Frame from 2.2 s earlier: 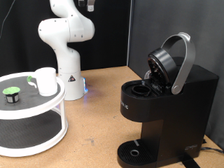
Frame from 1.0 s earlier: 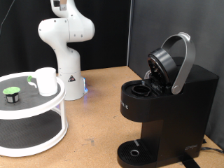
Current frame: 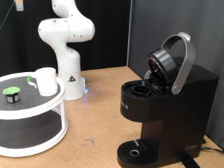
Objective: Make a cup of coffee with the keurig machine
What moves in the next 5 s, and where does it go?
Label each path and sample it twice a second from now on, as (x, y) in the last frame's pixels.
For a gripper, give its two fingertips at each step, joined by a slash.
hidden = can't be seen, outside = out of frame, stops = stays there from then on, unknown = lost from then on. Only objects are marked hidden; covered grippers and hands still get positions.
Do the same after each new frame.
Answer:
green-topped coffee pod: (12, 95) (12, 95) (12, 95) (12, 95) (12, 95) (12, 95) (12, 95) (12, 95) (12, 95) (10, 91) (9, 88)
robot gripper: (20, 10)/(16, 5) (15, 13)/(11, 7) (18, 28)/(6, 24) (20, 36)/(4, 34) (14, 51)/(0, 48) (14, 60)/(0, 56) (17, 72)/(0, 68) (20, 86)/(0, 81) (22, 93)/(0, 87) (19, 90)/(0, 85) (17, 87)/(0, 83)

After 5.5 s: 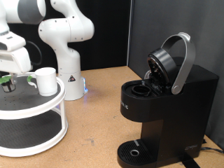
green-topped coffee pod: (7, 84) (6, 73) (20, 68) (35, 63) (51, 61) (65, 52) (75, 43) (90, 41) (112, 38) (123, 44) (124, 52)
robot gripper: (14, 84)/(0, 81) (12, 73)/(2, 70) (23, 67)/(13, 66) (35, 62)/(30, 60) (50, 60)/(48, 57) (64, 52)/(62, 50) (75, 45)/(73, 42) (90, 42)/(87, 40) (113, 39)/(110, 36) (125, 46)/(121, 43) (125, 54)/(121, 50)

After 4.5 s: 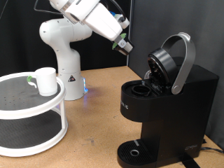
green-topped coffee pod: (123, 44) (124, 52) (133, 67) (137, 76) (138, 82) (139, 85) (140, 88) (141, 89) (141, 89) (140, 88) (140, 87)
robot gripper: (125, 46)/(121, 43) (125, 54)/(121, 50) (135, 69)/(132, 65) (140, 79)/(137, 75) (142, 85)/(138, 80) (143, 89)/(139, 84) (146, 92)/(141, 87) (149, 95)/(141, 84) (150, 94)/(141, 83) (150, 91)/(142, 80) (150, 86)/(142, 76)

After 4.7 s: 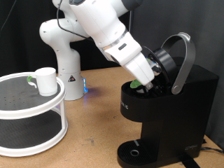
robot gripper: (151, 88)/(142, 77) (150, 85)/(142, 75) (148, 82)/(142, 76) (146, 82)/(144, 78) (148, 81)/(143, 74) (147, 80)/(143, 75) (147, 82)/(144, 79) (150, 83)/(148, 80) (153, 83)/(147, 77) (144, 78)/(136, 70) (136, 72)/(129, 63)

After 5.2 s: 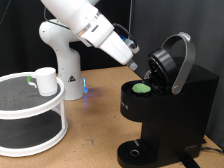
robot gripper: (135, 69)/(128, 61) (131, 40)/(123, 36) (130, 18)/(121, 18) (143, 17)/(132, 17) (162, 20)/(148, 19) (174, 17)/(158, 16) (192, 16)/(173, 15) (202, 24)/(185, 22) (201, 31)/(192, 29) (196, 34)/(193, 34) (191, 36)/(187, 35)

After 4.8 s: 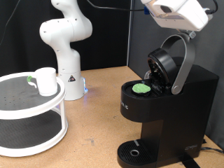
black Keurig lid with silver handle: (170, 64) (168, 64) (164, 65) (160, 67) (157, 70) (154, 73) (152, 77) (151, 80) (150, 82) (149, 84) (149, 84)
robot gripper: (193, 37)/(190, 36) (187, 36)/(183, 35) (178, 35)/(175, 34) (170, 37)/(167, 36) (159, 44)/(156, 43) (148, 51)/(146, 50) (141, 57)/(138, 56) (134, 64)/(132, 62) (130, 72)/(128, 70) (127, 79)/(126, 77) (127, 79)/(126, 77)

